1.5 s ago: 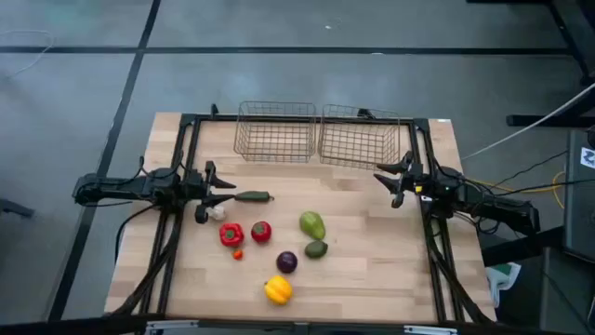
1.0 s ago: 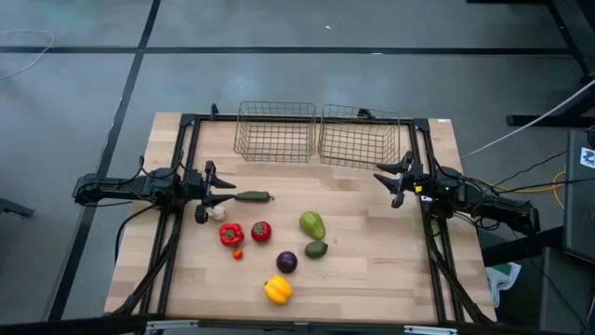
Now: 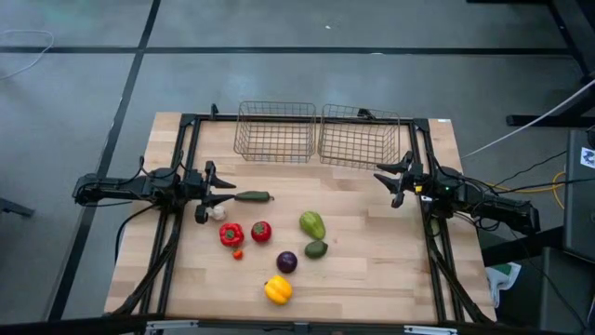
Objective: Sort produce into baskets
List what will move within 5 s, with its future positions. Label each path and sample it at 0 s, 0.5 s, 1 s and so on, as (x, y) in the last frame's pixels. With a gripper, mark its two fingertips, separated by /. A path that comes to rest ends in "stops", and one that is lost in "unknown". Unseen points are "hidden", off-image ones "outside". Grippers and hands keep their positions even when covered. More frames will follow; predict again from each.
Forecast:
robot's right gripper: (375, 174)/(377, 166) (375, 173)/(377, 167) (378, 169)/(379, 163) (383, 170)/(383, 159) (373, 167)/(375, 156) (345, 186)/(345, 178) (325, 199)/(331, 192) (316, 225)/(322, 215) stops

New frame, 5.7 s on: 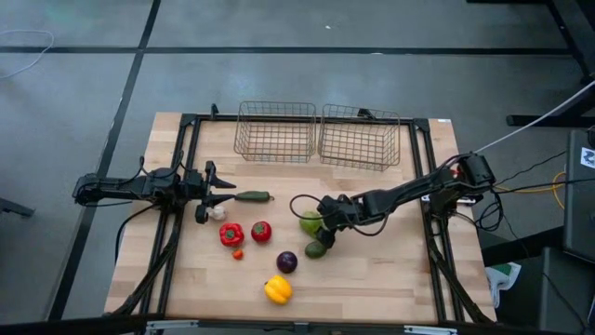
light green chayote: (312, 225) (312, 224) (312, 224) (311, 223) (313, 217) (323, 190) (339, 152) (346, 134) (346, 134) (348, 137) (351, 143)
robot's left gripper: (235, 188)/(234, 196) (235, 188)/(234, 196) (235, 188)/(234, 196) (235, 188)/(234, 196) (235, 188)/(234, 196) (235, 188)/(234, 196) (236, 188)/(234, 196) (236, 188)/(234, 196) (236, 188)/(235, 196) (236, 188)/(235, 196) (233, 173)/(233, 181)
robot's right gripper: (315, 233)/(325, 218) (313, 235)/(323, 220) (311, 236)/(321, 221) (313, 232)/(319, 223) (311, 230)/(317, 220) (325, 199)/(333, 189) (338, 158)/(348, 149) (346, 143)/(357, 135) (346, 143)/(357, 135) stops

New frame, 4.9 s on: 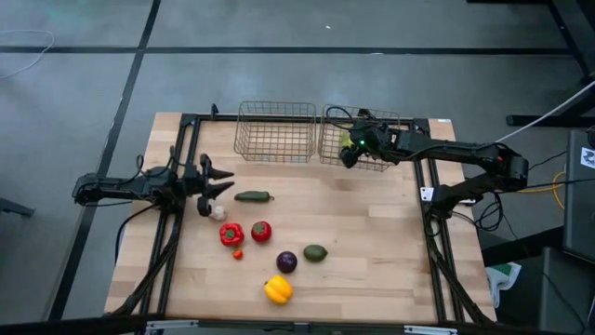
dark green cucumber: (253, 196) (253, 196) (253, 196) (253, 196) (253, 196) (253, 196) (253, 196) (253, 195) (254, 193) (267, 185) (294, 166)
robot's left gripper: (233, 175)/(233, 183) (239, 171)/(239, 179) (251, 180)/(252, 188) (253, 182)/(254, 190) (249, 189)/(250, 197) (247, 190)/(248, 198) (242, 189)/(245, 201) (244, 189)/(246, 200) (244, 194)/(245, 200) (256, 188)/(258, 193) (287, 168)/(289, 173)
robot's right gripper: (344, 147)/(360, 134) (344, 146)/(360, 134) (348, 142)/(364, 129) (356, 142)/(373, 128) (350, 158)/(364, 141) (349, 164)/(361, 146) stops

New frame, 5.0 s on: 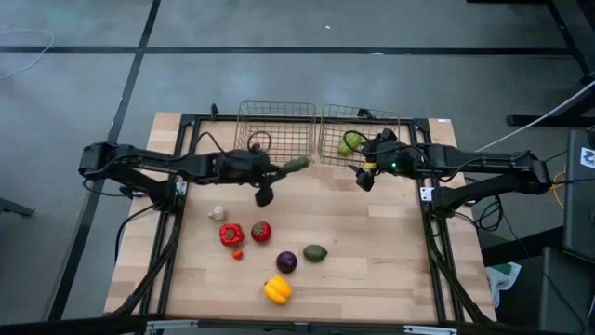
dark green cucumber: (292, 167) (321, 138) (339, 126) (347, 136) (352, 153) stops
robot's left gripper: (286, 170)/(287, 175) (315, 143)/(318, 147) (337, 131)/(340, 135) (334, 133)/(340, 140) (336, 129)/(342, 138) (315, 137)/(320, 149) (266, 176)/(267, 189) (247, 203)/(248, 216) (212, 202)/(214, 214) (207, 206)/(208, 218) (211, 209)/(213, 221)
robot's right gripper: (349, 165)/(360, 145) (346, 163)/(357, 142) (346, 163)/(357, 142) (346, 163)/(357, 142) (346, 163)/(357, 142) (346, 163)/(357, 142) (346, 163)/(357, 142) (343, 178)/(350, 156) stops

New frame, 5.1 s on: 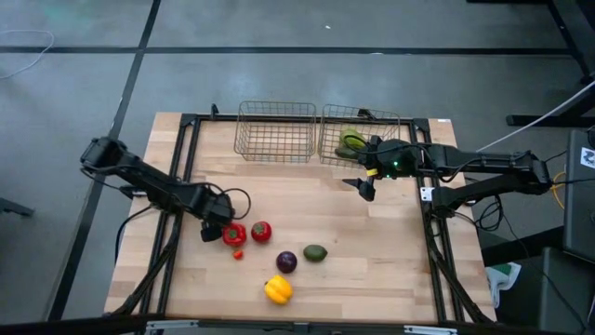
white garlic bulb: hidden hidden hidden hidden hidden (263, 183) (287, 167) (325, 141) (339, 132) hidden hidden
robot's left gripper: (212, 210)/(215, 221) (213, 210)/(216, 221) (216, 214)/(217, 219) (218, 214)/(218, 217) (222, 212)/(223, 213) (251, 201)/(252, 203) (289, 174)/(290, 176) (329, 145)/(330, 148) (344, 138)/(345, 140) (340, 138)/(344, 144) (339, 140)/(343, 147)

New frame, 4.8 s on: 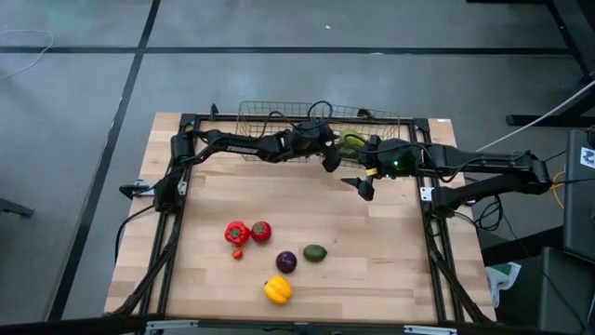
robot's left gripper: (339, 138)/(344, 144) (327, 146)/(330, 153) (287, 184)/(287, 193) (265, 210)/(264, 219) (258, 231)/(257, 241) (243, 254)/(245, 264) (237, 261)/(243, 269) (231, 253)/(238, 259) (232, 252)/(239, 258) (236, 248)/(242, 253) (237, 242)/(247, 250)
robot's right gripper: (342, 179)/(348, 157) (342, 179)/(348, 157) (342, 179)/(348, 157) (333, 190)/(336, 169) (325, 200)/(327, 179) stops

